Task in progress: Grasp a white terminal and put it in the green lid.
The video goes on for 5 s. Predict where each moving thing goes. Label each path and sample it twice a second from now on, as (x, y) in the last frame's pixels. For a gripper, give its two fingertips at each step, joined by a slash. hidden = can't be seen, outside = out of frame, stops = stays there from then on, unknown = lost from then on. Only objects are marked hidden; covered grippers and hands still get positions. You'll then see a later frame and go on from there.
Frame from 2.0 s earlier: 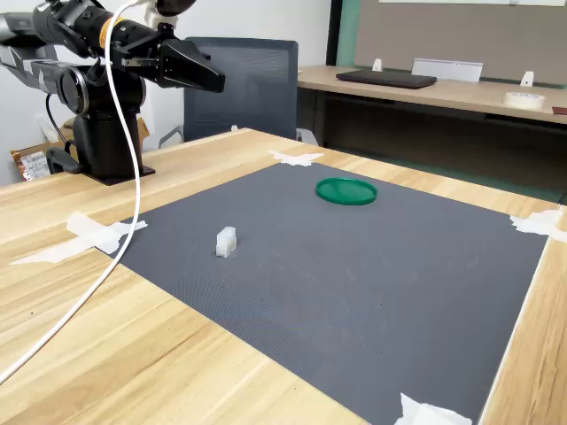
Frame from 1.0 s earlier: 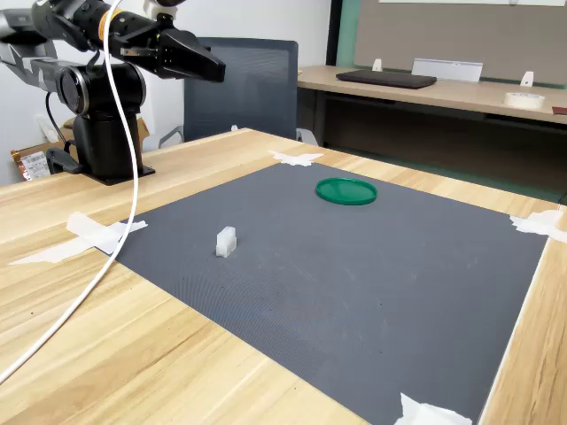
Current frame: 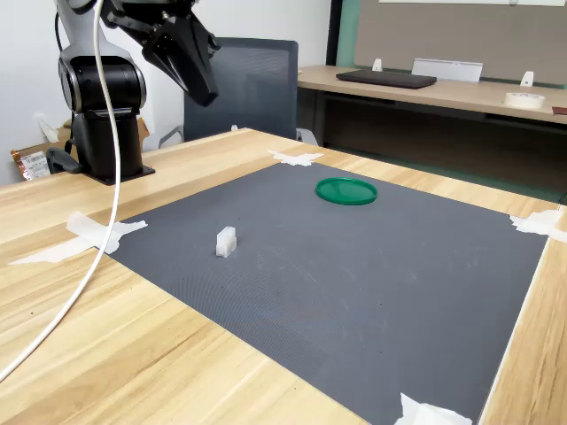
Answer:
black two-finger gripper: (211, 97)/(207, 101) (232, 74)/(232, 77) (225, 117)/(232, 121) (218, 148)/(246, 157) (215, 169)/(247, 186) (216, 186)/(237, 207) (221, 202)/(232, 225) (207, 213)/(230, 239) (200, 223)/(239, 244) (203, 231)/(250, 248) (203, 239)/(248, 257)

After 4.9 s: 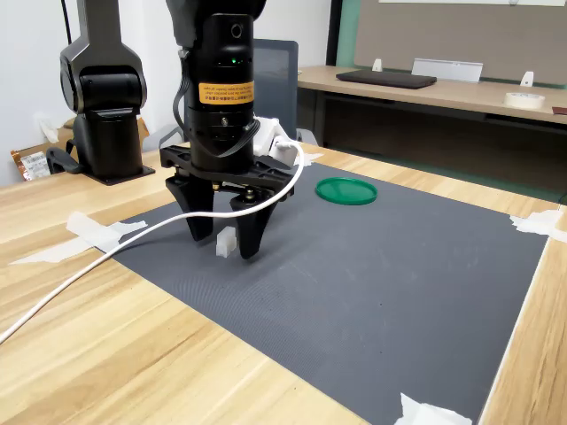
white terminal block: (226, 242) (226, 242) (226, 242) (253, 184) (281, 126) (315, 54) (322, 73) (348, 93) (347, 122) (338, 168) (317, 183)
black two-finger gripper: (203, 238)/(249, 257) (205, 240)/(244, 257) (206, 246)/(237, 260) (242, 188)/(261, 197) (277, 130)/(285, 135) (312, 58)/(317, 62) (319, 79)/(328, 81) (343, 97)/(353, 100) (342, 122)/(355, 126) (332, 141)/(357, 148) (331, 141)/(360, 148)

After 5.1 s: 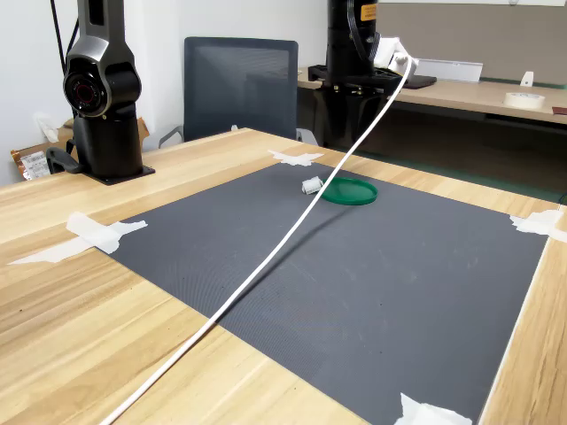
white terminal block: (312, 185) (312, 185) (312, 185) (312, 185) (312, 185) (312, 185) (312, 185) (311, 185) (310, 184) (332, 147) (353, 138)
black two-finger gripper: (331, 140)/(361, 147) (310, 114)/(330, 119) (283, 114)/(299, 117) (286, 112)/(299, 115) (294, 143)/(306, 148) (305, 159)/(317, 165) (302, 171)/(314, 180) (301, 177)/(312, 186) (301, 182)/(310, 189) (324, 148)/(333, 149) (346, 139)/(356, 140)

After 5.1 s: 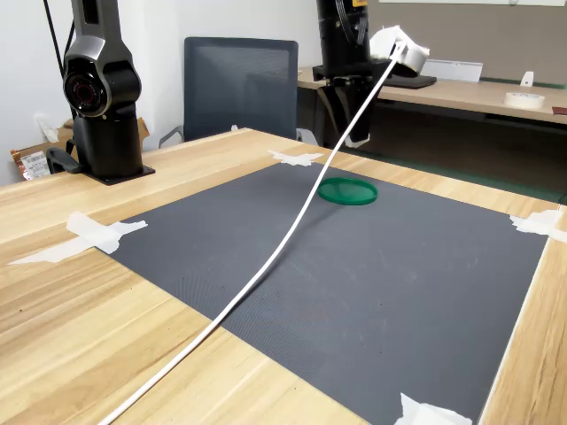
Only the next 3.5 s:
white terminal block: (357, 138) (346, 165) (348, 172) (350, 180) (352, 186) stops
black two-finger gripper: (351, 138)/(361, 140) (336, 164)/(352, 169) (341, 160)/(359, 165) (345, 156)/(366, 162) (359, 126)/(379, 131) (399, 16)/(405, 19) outside (205, 22)/(196, 28)

